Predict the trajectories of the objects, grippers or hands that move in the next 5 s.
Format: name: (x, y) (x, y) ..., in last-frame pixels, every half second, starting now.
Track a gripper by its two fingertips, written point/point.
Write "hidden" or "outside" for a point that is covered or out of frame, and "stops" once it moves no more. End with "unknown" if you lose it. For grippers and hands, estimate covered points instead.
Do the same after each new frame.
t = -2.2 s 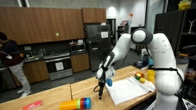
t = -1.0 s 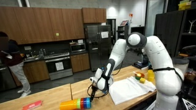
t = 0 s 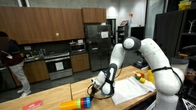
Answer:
gripper: (91, 95)/(89, 101) (88, 96)/(87, 103) (86, 94)/(85, 100) (85, 83)/(83, 88) (88, 84)/(85, 89) (90, 86)/(88, 90) (92, 85)/(90, 89) (91, 88)/(89, 91) (89, 89)/(86, 89) (87, 91)/(84, 90) (83, 95)/(80, 93)

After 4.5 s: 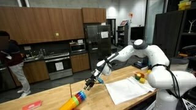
stack of colorful plastic cups: (73, 102) (73, 103) (73, 102) (72, 100) (73, 97) (78, 91) (83, 90) (87, 88) (90, 87) (91, 87) (95, 84)
gripper: (88, 90)/(85, 89) (84, 95)/(81, 93) (80, 98)/(78, 97) (79, 97)/(78, 96) (79, 92)/(79, 92) (84, 87)/(84, 86) (89, 85)/(89, 85) (93, 85)/(93, 85) (92, 83)/(92, 83) (92, 81)/(91, 81) (93, 77)/(93, 77)

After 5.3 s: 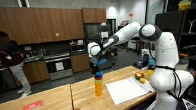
stack of colorful plastic cups: (99, 82) (99, 81) (97, 79) (95, 79) (96, 79) (95, 79) (95, 79) (94, 78) (94, 78) stops
gripper: (96, 78)/(96, 78) (98, 77)/(98, 78) (93, 76)/(93, 76) (92, 75)/(92, 76) (95, 76)/(94, 76) (94, 75)/(93, 75) (93, 74)/(92, 75) (92, 74)/(92, 74) (91, 74)/(90, 74) (91, 75)/(89, 76) (91, 75)/(89, 76)

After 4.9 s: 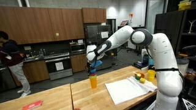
gripper: (91, 75)/(89, 76) (91, 74)/(88, 76) (90, 70)/(85, 74) (90, 65)/(85, 68) (91, 56)/(86, 59) (92, 56)/(87, 59) (92, 56)/(87, 59) (87, 58)/(84, 60) (87, 59)/(86, 61) (86, 60)/(86, 62) (82, 67)/(82, 69)

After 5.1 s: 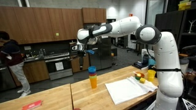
gripper: (81, 68)/(81, 70) (74, 74)/(73, 78) (69, 84)/(67, 89) (71, 84)/(67, 89) (71, 85)/(67, 90) (71, 87)/(67, 92) (77, 95)/(74, 101) (81, 98)/(78, 105) (86, 95)/(83, 103) (86, 94)/(81, 102) (83, 97)/(77, 104)

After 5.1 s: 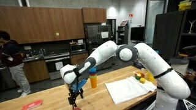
pink bowl: (77, 109) (77, 109) (76, 109) (76, 109) (79, 107) (86, 104) (95, 100) (107, 97) (120, 95) (121, 87) (117, 81)
tennis ball: hidden hidden hidden (77, 109) (80, 108) (86, 106) (95, 103) (106, 100) (118, 97) (120, 89) (116, 82)
gripper: (83, 98)/(76, 106) (82, 102)/outside (82, 103)/outside (81, 104)/(78, 109) (83, 101)/(82, 102) (90, 95)/(89, 96) (99, 93)/(99, 93) (111, 90)/(111, 91) (125, 90)/(125, 90) (127, 83)/(127, 83) (122, 79)/(122, 79)

